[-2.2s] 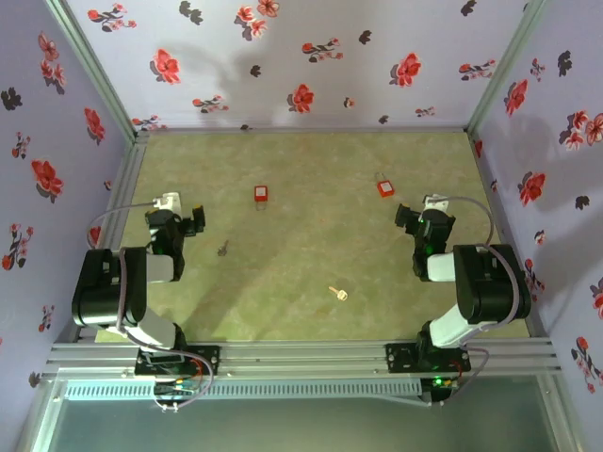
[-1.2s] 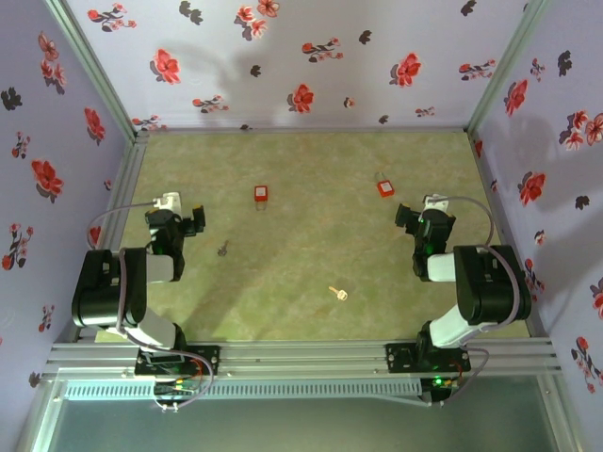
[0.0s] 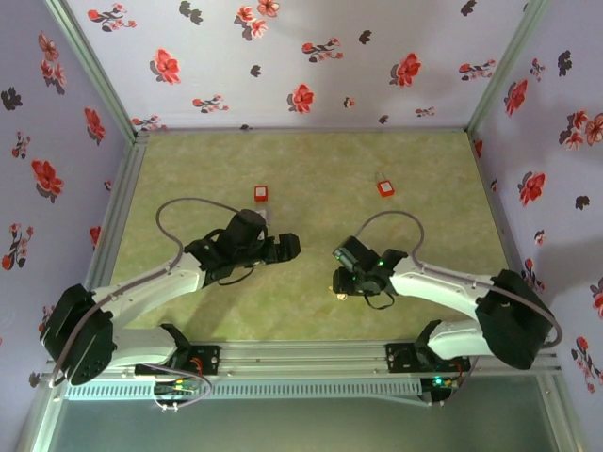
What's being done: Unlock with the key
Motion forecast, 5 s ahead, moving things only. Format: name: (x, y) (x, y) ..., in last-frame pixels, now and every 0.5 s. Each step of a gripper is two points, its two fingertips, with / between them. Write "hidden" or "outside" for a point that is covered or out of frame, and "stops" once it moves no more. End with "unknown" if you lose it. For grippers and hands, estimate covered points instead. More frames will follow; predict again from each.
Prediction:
brass key with ring: (338, 293) (338, 293) hidden hidden (333, 296) (335, 281) (332, 269) (328, 267) (326, 266) (323, 267) (318, 269)
robot's left gripper: (269, 250)/(297, 245) (271, 253)/(297, 246) (271, 255)/(297, 248) (273, 258)/(299, 252) (291, 264)/(314, 256) (307, 262)/(325, 251) (323, 262)/(335, 246) (327, 258)/(333, 249) (327, 263)/(333, 256) (324, 266)/(329, 261) (323, 262)/(327, 260)
robot's right gripper: (340, 284)/(356, 285) (339, 289)/(352, 290) (336, 294)/(347, 293) (335, 295)/(338, 295) (336, 293)/(336, 293) (338, 284)/(338, 284) (338, 270)/(338, 270) (329, 272)/(329, 272) (329, 268)/(329, 268) (324, 273)/(324, 273) (320, 278)/(320, 278)

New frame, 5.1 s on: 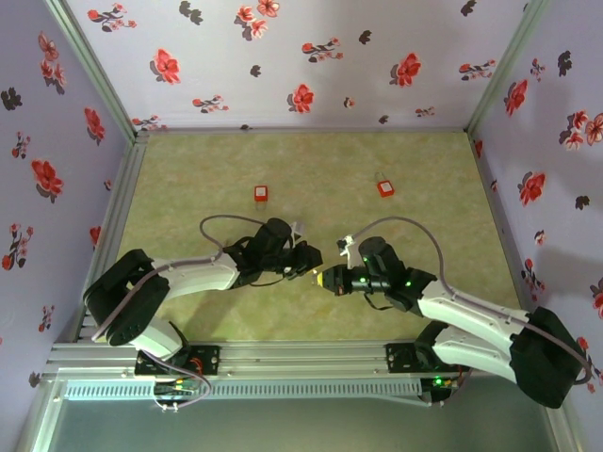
brass key with ring: (318, 269) (314, 267) (310, 266) (309, 263) (307, 260) (306, 258) (313, 259) (324, 264) (327, 268) stops
robot's left gripper: (323, 263)/(325, 261) (320, 264)/(321, 263) (313, 251)/(314, 250) (309, 245)/(310, 244) (309, 244)/(310, 243) (308, 243)/(309, 242) (278, 236)/(290, 220) (228, 191)/(252, 184) (245, 191)/(266, 190) (249, 196)/(269, 197) (256, 193)/(267, 195)
robot's right gripper: (320, 278)/(320, 278) (316, 278)/(320, 278) (315, 267)/(328, 268) (309, 264)/(316, 265) (306, 257)/(310, 258) (307, 256)/(307, 256) (312, 258)/(312, 258) (328, 267)/(328, 267) stops

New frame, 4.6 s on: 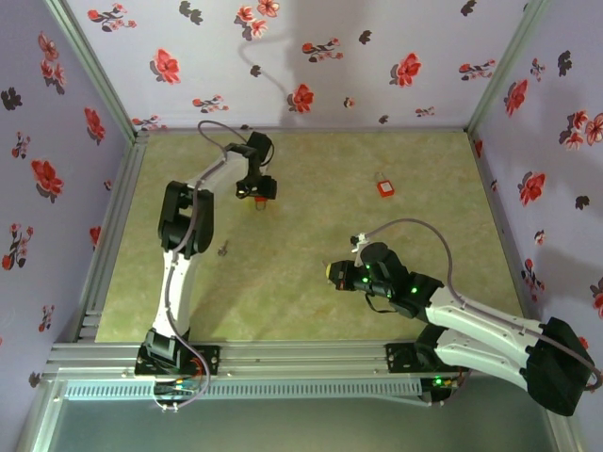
red padlock: (261, 197) (259, 197) (261, 212) hidden (301, 248) (305, 250) stops
brass key with ring: (327, 268) (333, 268) (346, 258) (337, 257) (326, 261) (324, 264) (325, 265) (324, 265) (323, 265) stops
robot's left gripper: (250, 195)/(268, 197) (256, 193)/(267, 195) (260, 207)/(269, 214) (278, 215)/(282, 228) (302, 239)/(301, 253) (311, 247)/(308, 262) (312, 247)/(309, 262) stops
robot's right gripper: (329, 269)/(329, 269) (334, 268)/(334, 268) (352, 258)/(352, 258) (340, 256)/(340, 256) (328, 261)/(328, 261) (325, 267)/(325, 267) (326, 267)/(326, 267) (327, 267)/(327, 267) (325, 268)/(325, 268) stops

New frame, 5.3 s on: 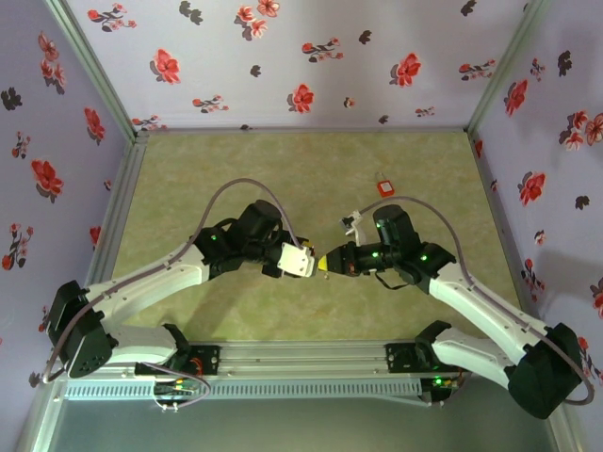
red padlock: (306, 253) (308, 259) (310, 257) (313, 257) (318, 252) (324, 247) (321, 213) (318, 196) (310, 201) hidden hidden
brass key with ring: (318, 264) (318, 266) (321, 264) (325, 264) (331, 259) (336, 255) hidden (315, 216) (305, 222) hidden hidden
robot's left gripper: (310, 252)/(307, 266) (311, 257)/(307, 271) (311, 253)/(310, 267) (315, 260)/(314, 274) (320, 261)/(319, 275) (323, 240)/(324, 252) (323, 220)/(329, 232) (312, 184)/(323, 187) (309, 201)/(321, 204) (290, 219)/(301, 225) (312, 245)/(321, 253)
robot's right gripper: (321, 265)/(321, 265) (320, 269)/(320, 269) (320, 262)/(320, 262) (324, 265)/(324, 265) (323, 264)/(323, 264) (328, 246)/(328, 246) (352, 215)/(360, 237) (343, 226)/(359, 236) (337, 224)/(357, 231) (365, 233)/(388, 242) (367, 239)/(390, 249)

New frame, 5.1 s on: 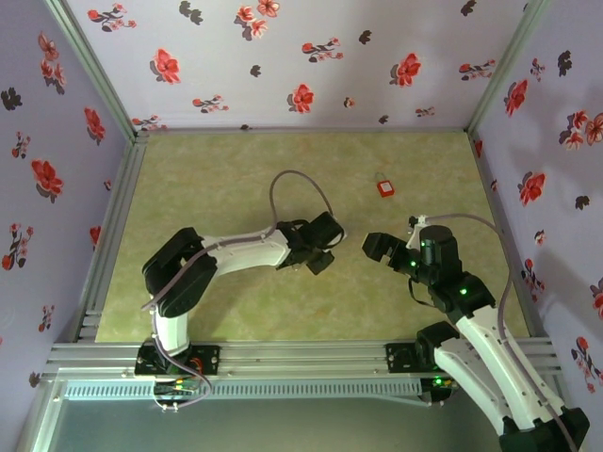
red padlock: hidden (309, 282) (310, 281) (310, 281) (310, 281) (311, 279) (308, 270) (306, 262) stops
brass key with ring: hidden hidden (327, 276) hidden hidden hidden (309, 277) stops
robot's left gripper: (316, 249)/(324, 258) (313, 268)/(321, 283) (250, 227)/(280, 240) (216, 223)/(250, 226) (206, 223)/(241, 225) (200, 222)/(236, 223) (195, 221)/(232, 222) (195, 223)/(231, 222) (199, 227)/(235, 226) (201, 259)/(219, 250) (213, 257)/(224, 250)
robot's right gripper: (367, 239)/(390, 250) (368, 241)/(394, 252) (335, 267)/(363, 260) (314, 291)/(322, 262) (313, 295)/(314, 265) (314, 289)/(315, 277) (305, 267)/(312, 262) (302, 261)/(313, 261) (296, 236)/(320, 238) (319, 244)/(346, 243) (323, 253)/(349, 251)

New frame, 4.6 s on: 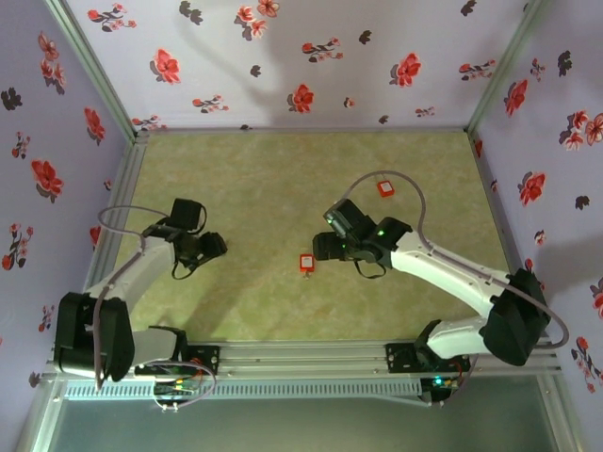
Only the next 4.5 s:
dark metal key with ring: (223, 249) hidden hidden hidden hidden hidden (280, 220) (291, 219) (288, 240) (281, 254)
robot's left gripper: (205, 258)/(221, 250) (213, 257)/(225, 250) (215, 257)/(225, 251) (215, 256)/(224, 251) (220, 248)/(220, 248) (233, 247)/(233, 246) (269, 223)/(269, 223) (289, 214)/(289, 214) (299, 218)/(299, 218) (272, 239)/(286, 230)
robot's right gripper: (321, 248)/(348, 246) (324, 253)/(350, 251) (324, 255)/(350, 253) (324, 255)/(349, 254) (323, 258)/(347, 257) (308, 249)/(332, 250) (290, 222)/(306, 234) (303, 210)/(311, 226) (309, 197)/(313, 212) (329, 212)/(341, 227)

